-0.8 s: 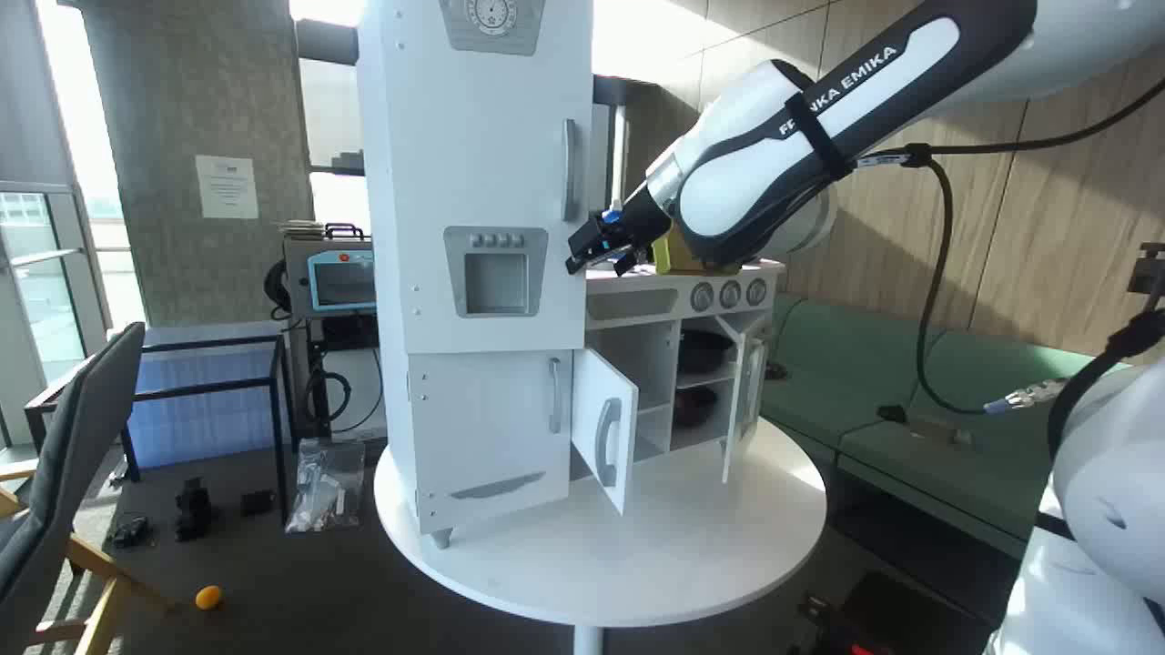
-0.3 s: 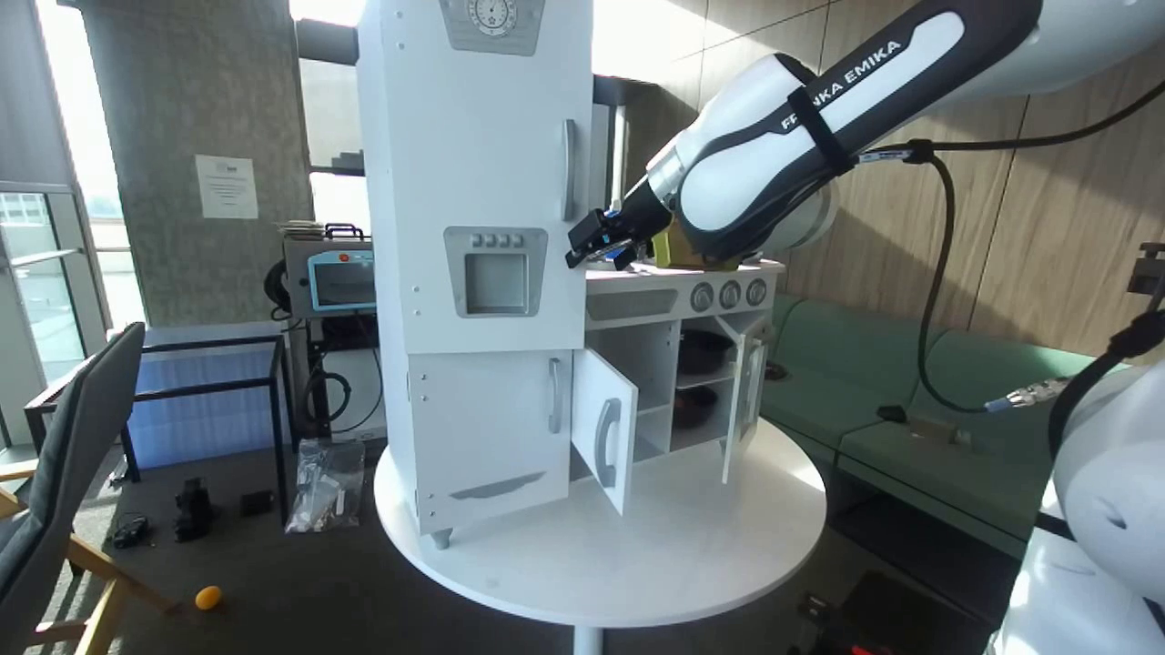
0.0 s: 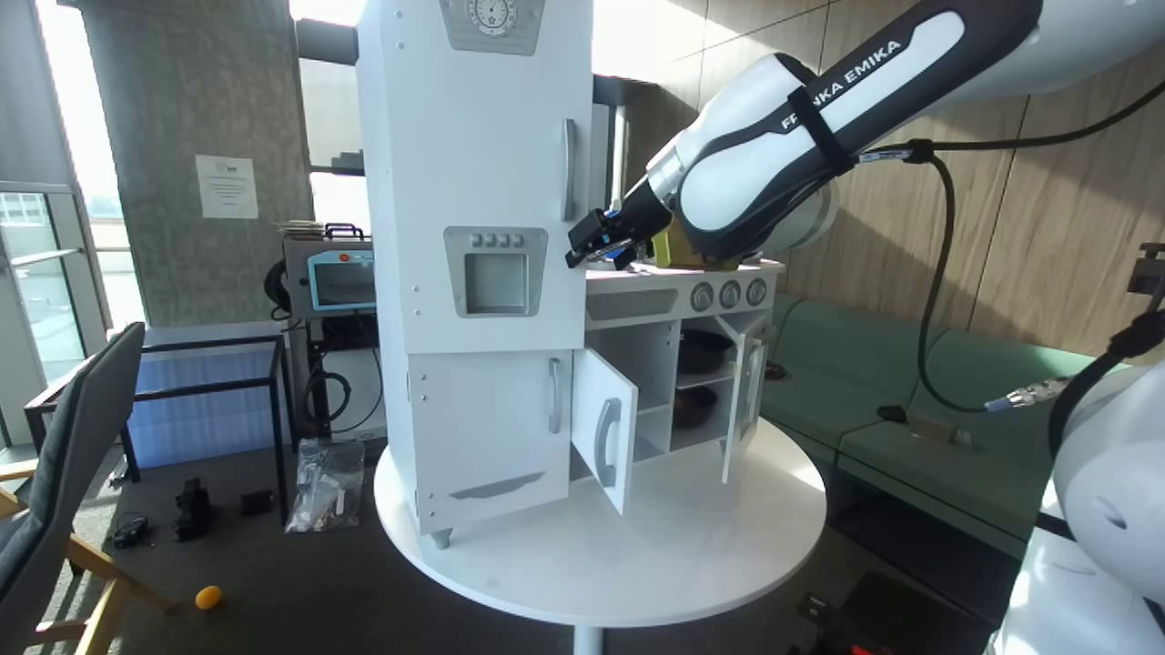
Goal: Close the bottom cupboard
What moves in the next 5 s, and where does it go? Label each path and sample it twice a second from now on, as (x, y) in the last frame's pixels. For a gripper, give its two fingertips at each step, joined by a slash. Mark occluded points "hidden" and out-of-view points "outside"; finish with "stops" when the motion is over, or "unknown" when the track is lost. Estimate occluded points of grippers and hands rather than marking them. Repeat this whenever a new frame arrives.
white cupboard door: (603, 428) (603, 428) (603, 428) (603, 428) (603, 428) (603, 428) (611, 422) (631, 407) (642, 395) (640, 385) (631, 378)
large white toy fridge door: (490, 156) (490, 156) (488, 156) (489, 156) (490, 156) (491, 156) (491, 156) (489, 156) (486, 156) (478, 158) (464, 159)
gripper: (614, 265)/(569, 264) (616, 271)/(572, 271) (668, 289)/(627, 290) (657, 296)/(621, 300) (606, 351)/(569, 367) (574, 400)/(530, 428) (604, 393)/(562, 421) (653, 371)/(614, 399) (662, 365)/(618, 385) (661, 354)/(616, 370) (657, 346)/(611, 356)

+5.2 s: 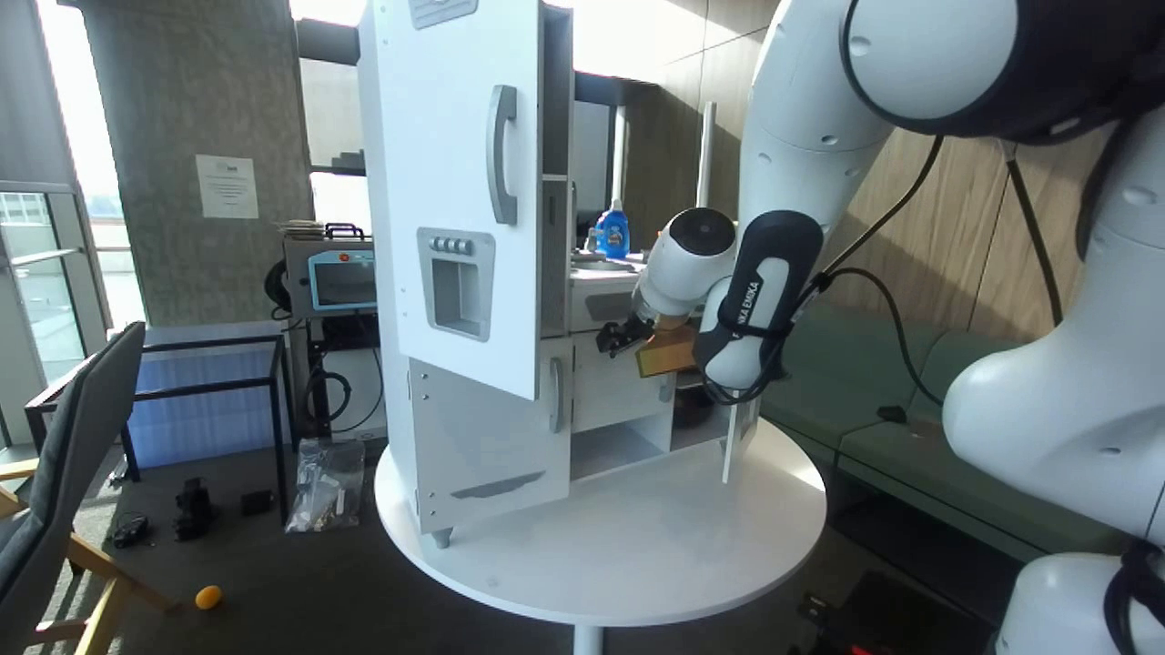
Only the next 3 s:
white oven door with window: (745, 397) (745, 397) (745, 397) (744, 397) (740, 395) (728, 389) (719, 384)
large white toy fridge door: (457, 160) (411, 163) (359, 166) (300, 166) (265, 162) stops
gripper: (657, 345)/(612, 355) (692, 303)/(649, 318) (777, 259)/(731, 276) (833, 291)/(788, 314) (797, 350)/(748, 363) (761, 340)/(712, 340) (733, 349)/(686, 346)

